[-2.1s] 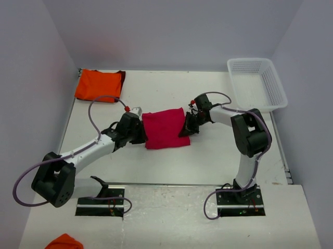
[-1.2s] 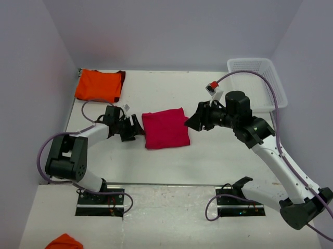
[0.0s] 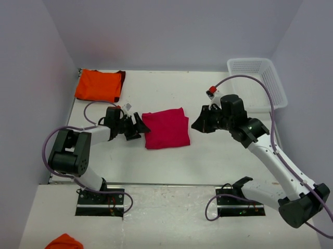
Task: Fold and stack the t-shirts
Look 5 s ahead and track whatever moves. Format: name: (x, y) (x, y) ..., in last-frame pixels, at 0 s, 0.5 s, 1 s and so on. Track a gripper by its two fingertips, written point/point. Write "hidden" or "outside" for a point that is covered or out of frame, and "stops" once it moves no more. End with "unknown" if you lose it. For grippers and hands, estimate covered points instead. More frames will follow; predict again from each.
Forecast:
folded crimson t-shirt: (166, 129) (166, 129) (166, 129) (166, 129) (166, 129) (167, 129) (168, 129) (165, 128) (155, 122) (142, 104) (128, 85)
robot's left gripper: (141, 136)/(150, 131) (141, 135)/(150, 130) (143, 134)/(151, 130) (142, 134)/(151, 130) (140, 134)/(150, 129) (143, 132)/(152, 127) (159, 130)/(163, 128) (157, 131)/(157, 131) (146, 121)/(146, 121) (141, 94)/(141, 94) (130, 69)/(130, 69)
robot's right gripper: (192, 126)/(193, 125) (193, 130)/(193, 130) (179, 119)/(179, 119) (176, 128)/(176, 128) (176, 128)/(176, 128) (176, 128)/(176, 128) (176, 128)/(176, 128) (176, 128)/(176, 128) (172, 124)/(178, 125) (168, 125)/(176, 124) (176, 140)/(184, 139)

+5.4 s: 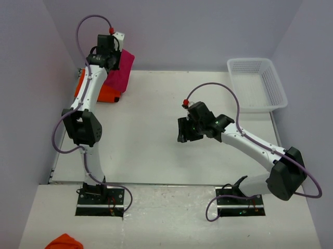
folded crimson t-shirt: (118, 72) (117, 71) (114, 80) (111, 78) (109, 82) (105, 83) (97, 82) stops
robot's left gripper: (115, 65)/(115, 65) (112, 63)/(113, 63) (111, 73)/(111, 73) (107, 70)/(107, 71) (103, 74)/(103, 75) (93, 80)/(93, 80) (87, 81)/(89, 81) (69, 66)/(87, 66) (88, 47)/(88, 47) (96, 75)/(96, 75) (90, 74)/(90, 74)
robot's right gripper: (178, 140)/(187, 138) (179, 141)/(187, 139) (179, 141)/(187, 139) (179, 143)/(188, 141) (180, 144)/(189, 142) (181, 148)/(189, 146) (179, 149)/(187, 147) (175, 150)/(184, 148) (181, 144)/(184, 144) stops

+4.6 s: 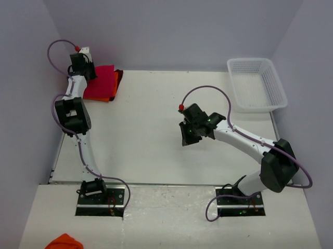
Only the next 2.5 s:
robot's left gripper: (95, 74)/(95, 74) (88, 75)/(88, 75) (79, 75)/(79, 75) (79, 81)/(79, 81) (78, 69)/(78, 69) (92, 21)/(94, 21)
robot's right gripper: (183, 145)/(184, 144) (183, 145)/(184, 144) (183, 145)/(184, 145) (183, 145)/(184, 145) (182, 145)/(183, 145) (179, 137)/(185, 135)

